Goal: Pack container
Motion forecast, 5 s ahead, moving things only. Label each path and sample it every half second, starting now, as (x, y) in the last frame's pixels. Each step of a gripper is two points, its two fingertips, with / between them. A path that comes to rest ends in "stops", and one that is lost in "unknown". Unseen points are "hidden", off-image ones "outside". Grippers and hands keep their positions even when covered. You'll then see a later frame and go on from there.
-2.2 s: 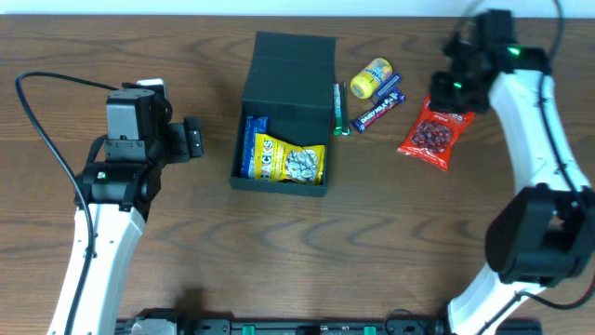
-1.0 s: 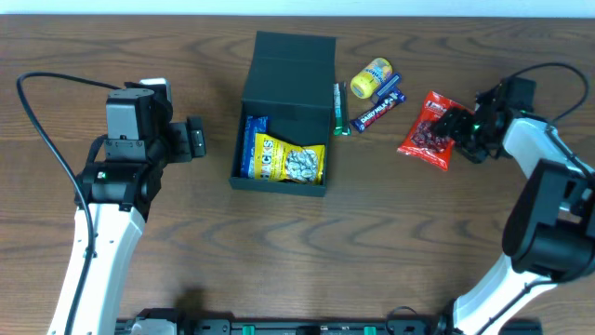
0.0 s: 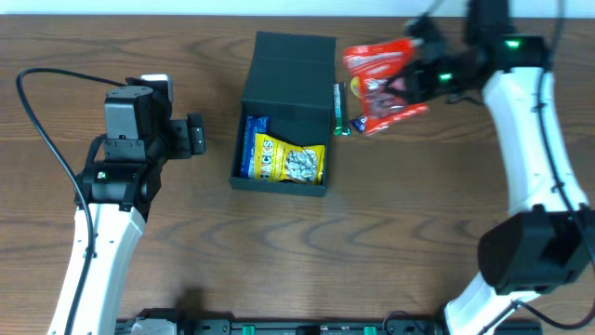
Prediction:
red Hacks candy bag: (384, 86) (305, 134) (289, 155) (284, 149) (288, 157) stops
left gripper: (201, 128)/(201, 140) (179, 125)/(179, 136) stops
right gripper: (387, 86)/(392, 92) (314, 130)/(320, 136) (297, 148)/(304, 152) (291, 144)/(298, 148) (295, 150)/(302, 154) (287, 152)/(297, 157) (286, 136)/(297, 142) (286, 136)/(297, 141) (285, 152)/(294, 158) (286, 160)/(295, 166) (285, 153)/(294, 159)

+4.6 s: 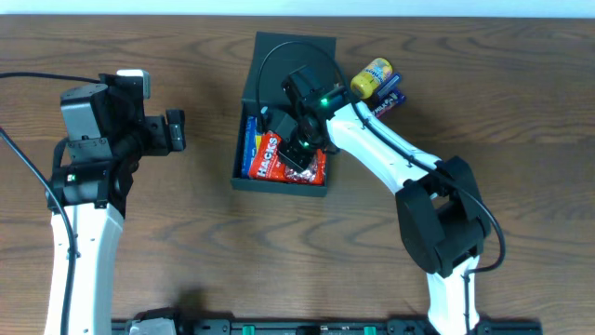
right gripper: (286, 161)/(296, 167) (284, 151)/(294, 157) (279, 143)/(288, 150) (277, 150)/(285, 156) (288, 142)/(298, 150) (317, 107)/(333, 119) (345, 72)/(367, 89) (360, 45)/(386, 65) (362, 41)/(392, 65) (358, 56)/(387, 80) (357, 58)/(383, 81)

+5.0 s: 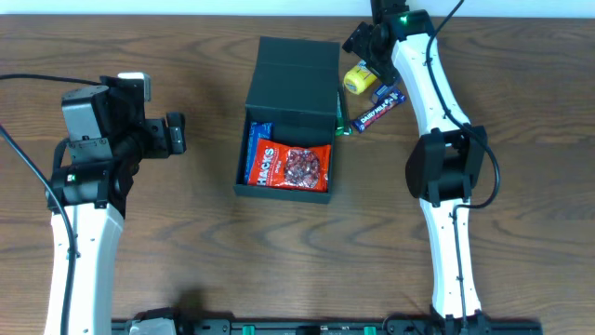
yellow Mentos bottle: (363, 73) (363, 73) (363, 73) (363, 73) (343, 83) (316, 96) (290, 109) (294, 117) (303, 121) (304, 126) (303, 131)
right gripper: (357, 58)/(383, 81) (355, 61)/(378, 85) (356, 61)/(377, 83) (358, 61)/(376, 81) (339, 72)/(353, 92) (315, 84)/(325, 107) (291, 97)/(297, 121) (293, 105)/(297, 129) (303, 108)/(305, 133) (303, 114)/(306, 138) (303, 116)/(306, 140)

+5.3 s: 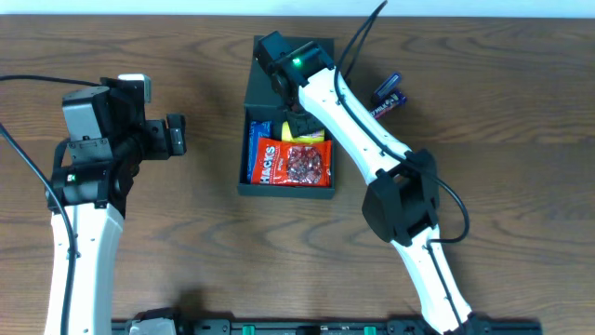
right gripper: (302, 114)/(305, 137) (277, 100)/(290, 116) (272, 114)/(282, 124) (271, 123)/(279, 130) (276, 126)/(284, 133) (281, 130)/(288, 135) (290, 105)/(299, 112) (306, 75)/(317, 85) (348, 62)/(363, 75) (369, 66)/(386, 80) (377, 72)/(395, 87)

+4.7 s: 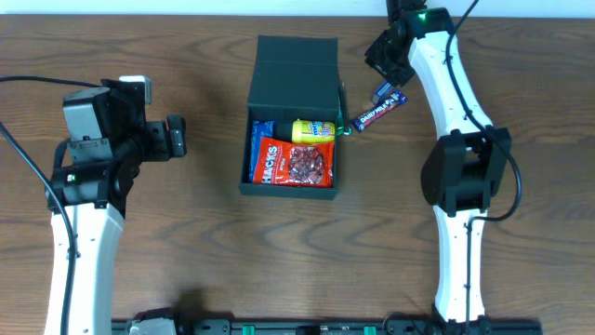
small blue Eclipse pack: (387, 87) (387, 87) (387, 87) (387, 87) (386, 88) (384, 73) (351, 83) (311, 100) (292, 114) (296, 121) (305, 138)
right gripper: (377, 67)/(395, 83) (377, 75)/(394, 90) (376, 80)/(394, 95) (380, 82)/(396, 96) (382, 83)/(393, 94) (381, 66)/(392, 76) (349, 75)/(359, 86) (309, 93)/(319, 103) (291, 107)/(300, 118) (297, 114)/(301, 127) (304, 130)/(306, 142)

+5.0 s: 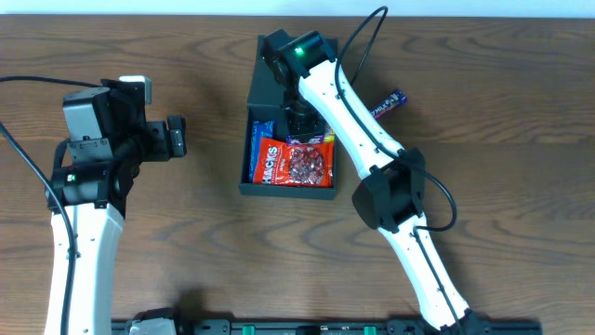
right gripper: (304, 130)/(306, 142) (306, 131)/(308, 144) (306, 132)/(308, 145) (307, 133)/(308, 145) (307, 134)/(309, 145) (308, 133)/(312, 145) (310, 130)/(315, 143) (306, 121)/(314, 135) (304, 117)/(312, 130) (305, 120)/(312, 130) (309, 130)/(316, 138)

